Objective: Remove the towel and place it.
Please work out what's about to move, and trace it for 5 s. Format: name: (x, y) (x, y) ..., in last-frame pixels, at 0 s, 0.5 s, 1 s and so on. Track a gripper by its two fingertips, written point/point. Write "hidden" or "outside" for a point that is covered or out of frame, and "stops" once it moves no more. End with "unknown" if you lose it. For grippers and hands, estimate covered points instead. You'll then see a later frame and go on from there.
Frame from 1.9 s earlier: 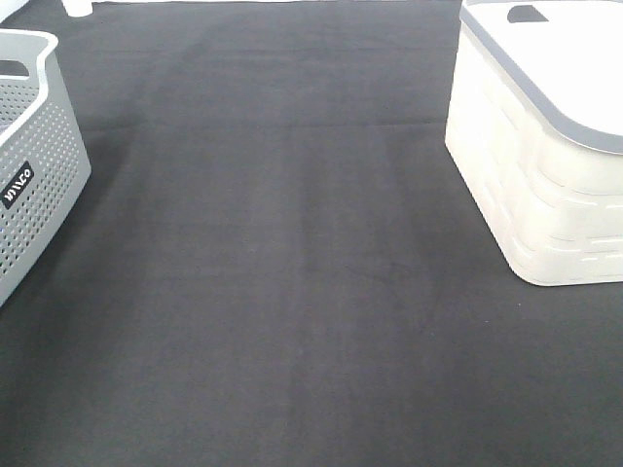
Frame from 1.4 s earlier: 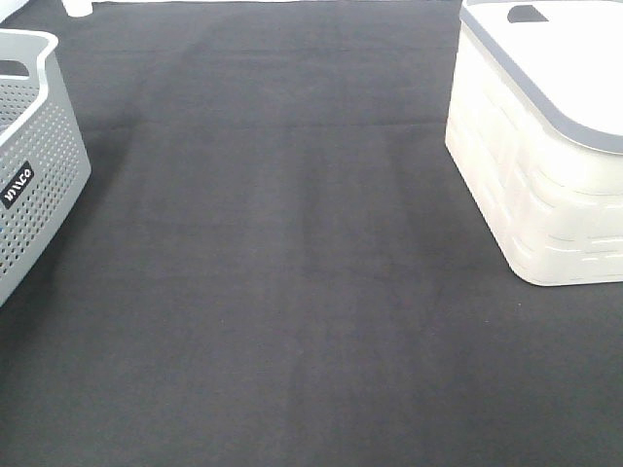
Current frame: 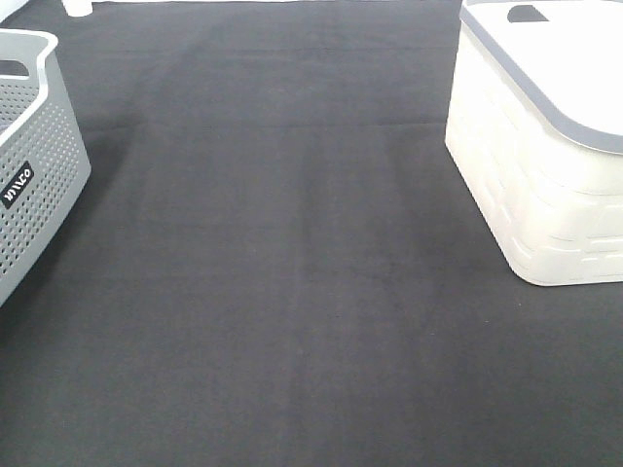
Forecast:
grey-purple towel: hidden hidden hidden hidden hidden (41, 44) (107, 81) (204, 116) (269, 112) (311, 118) (329, 130)
right gripper: outside outside outside outside outside outside outside outside outside (514, 137)/(524, 123) (441, 104)/(452, 92)

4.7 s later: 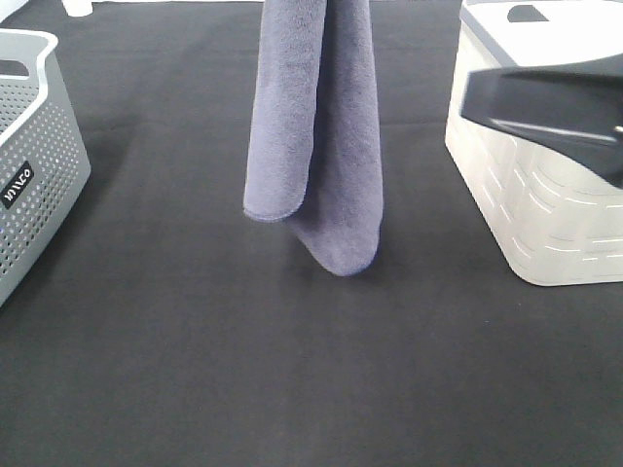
grey-purple towel: (317, 126) (339, 134) (332, 125) (333, 125) (333, 120) (342, 132) (351, 138) (359, 148) (355, 142) (331, 118) (308, 90)
right gripper: (463, 99)/(473, 86) (422, 108)/(433, 98) (349, 137)/(362, 130) (301, 144)/(318, 135) (278, 162)/(294, 153) (298, 190)/(306, 183) (348, 196)/(351, 189) (425, 209)/(427, 201) (461, 140)/(459, 131) (447, 53)/(445, 45) (414, 20)/(410, 14)

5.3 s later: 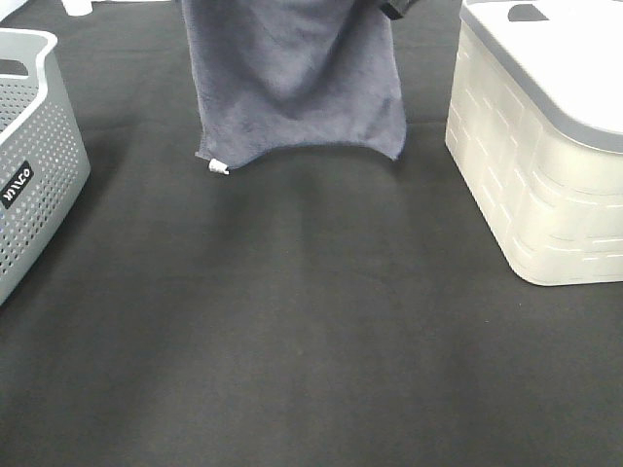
grey-purple towel: (294, 70) (278, 57) (273, 115) (272, 163) (274, 192) (275, 214) (275, 228) (274, 238) (272, 247) (268, 249) (265, 250)
left gripper: outside outside outside (168, 191)/(174, 187) (145, 252)/(152, 248) (141, 288)/(148, 284) (144, 303)/(151, 300) (144, 326)/(140, 318) (145, 351)/(128, 337) (118, 303)/(85, 285) (78, 231)/(32, 210)
right gripper: (387, 14)/(384, 8) (362, 8)/(358, 3) (371, 107)/(373, 103) (382, 182)/(388, 179) (392, 223)/(399, 219) (399, 259)/(407, 256) (400, 279)/(408, 276) (410, 279)/(434, 274) (421, 274)/(465, 269) (400, 254)/(448, 245) (371, 234)/(417, 221)

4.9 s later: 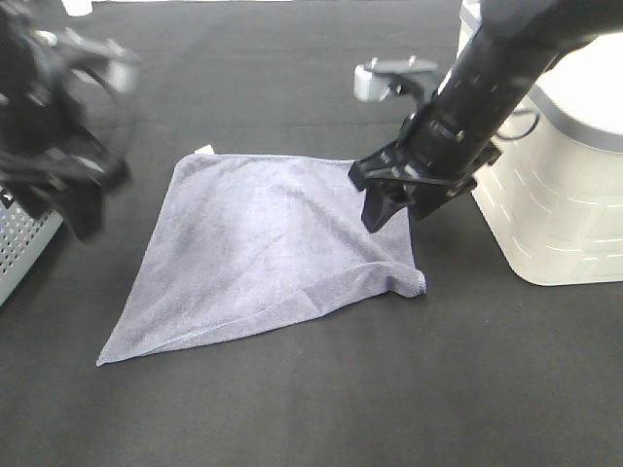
left gripper: (86, 238)/(37, 216) (29, 183)/(2, 172) (23, 177)/(0, 167) stops
right gripper: (371, 231)/(418, 218) (373, 258)/(416, 243) (415, 330)/(458, 319) (374, 276)/(412, 267) (368, 278)/(402, 270) (390, 328)/(420, 319) (410, 356)/(428, 349) (378, 316)/(391, 308) (379, 316)/(392, 308) (381, 315)/(392, 308) (376, 303)/(387, 296)

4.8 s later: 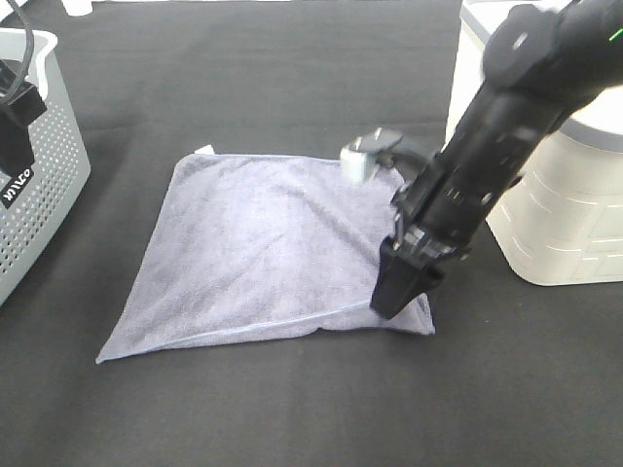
grey-purple towel: (270, 253) (270, 254) (271, 255) (273, 259) (283, 265) (290, 269) stops
left gripper: (18, 176)/(0, 166) (23, 178)/(0, 169) (26, 180)/(0, 170) (26, 180)/(0, 170) (26, 180)/(0, 170) (28, 180)/(0, 170) (30, 180)/(0, 170) (33, 180)/(0, 167) outside outside outside
right gripper: (382, 315)/(392, 308) (367, 285)/(379, 277) (367, 311)/(380, 303) (387, 361)/(400, 353) (415, 387)/(429, 379) (409, 370)/(431, 360) (365, 294)/(401, 282) (345, 162)/(403, 156) (452, 56)/(527, 61) outside outside

